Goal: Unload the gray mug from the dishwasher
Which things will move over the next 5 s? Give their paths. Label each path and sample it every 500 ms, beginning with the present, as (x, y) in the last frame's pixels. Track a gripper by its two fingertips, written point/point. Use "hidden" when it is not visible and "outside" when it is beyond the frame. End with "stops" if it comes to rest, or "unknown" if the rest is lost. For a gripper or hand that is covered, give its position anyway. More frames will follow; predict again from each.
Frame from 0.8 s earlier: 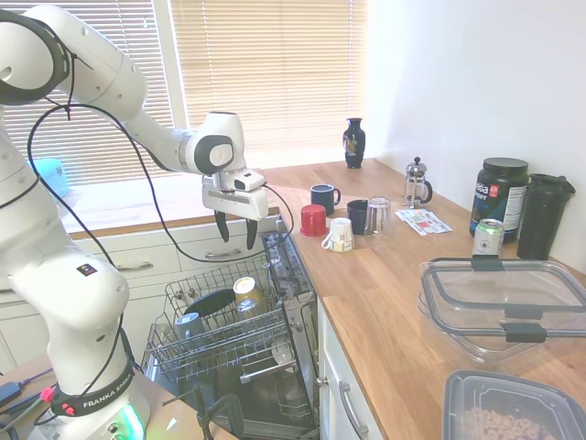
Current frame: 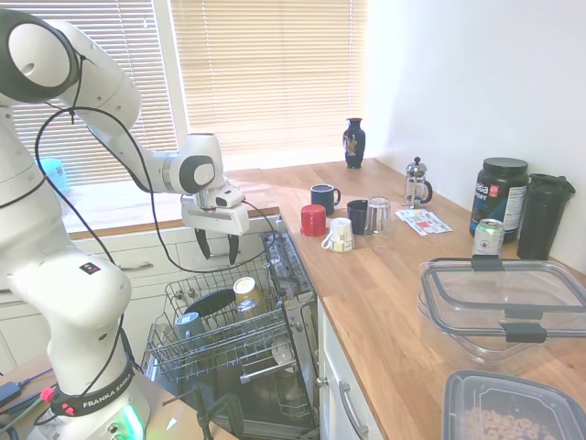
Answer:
gray mug: (191, 331) (191, 331) (191, 331) (191, 331) (191, 331) (191, 331) (191, 331) (191, 331) (190, 330) (195, 321) (213, 298)
gripper: (232, 263)/(209, 259) (218, 295)/(194, 293) (204, 319)/(178, 320) (201, 330)/(175, 333) (201, 339)/(175, 342) (204, 341)/(178, 344) (206, 343)/(182, 346) (198, 343)/(183, 345) (190, 343)/(189, 343) (197, 334)/(196, 334) (209, 310)/(208, 310)

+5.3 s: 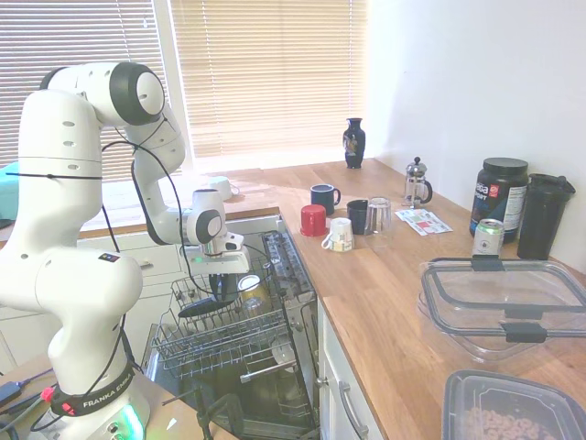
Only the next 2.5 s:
gray mug: (224, 285) (257, 257) (279, 244) (296, 242) (309, 244) (321, 248)
gripper: (222, 297)/(221, 297) (253, 268)/(252, 268) (273, 255)/(272, 255) (290, 253)/(289, 253) (300, 258)/(299, 258) (313, 262)/(312, 262)

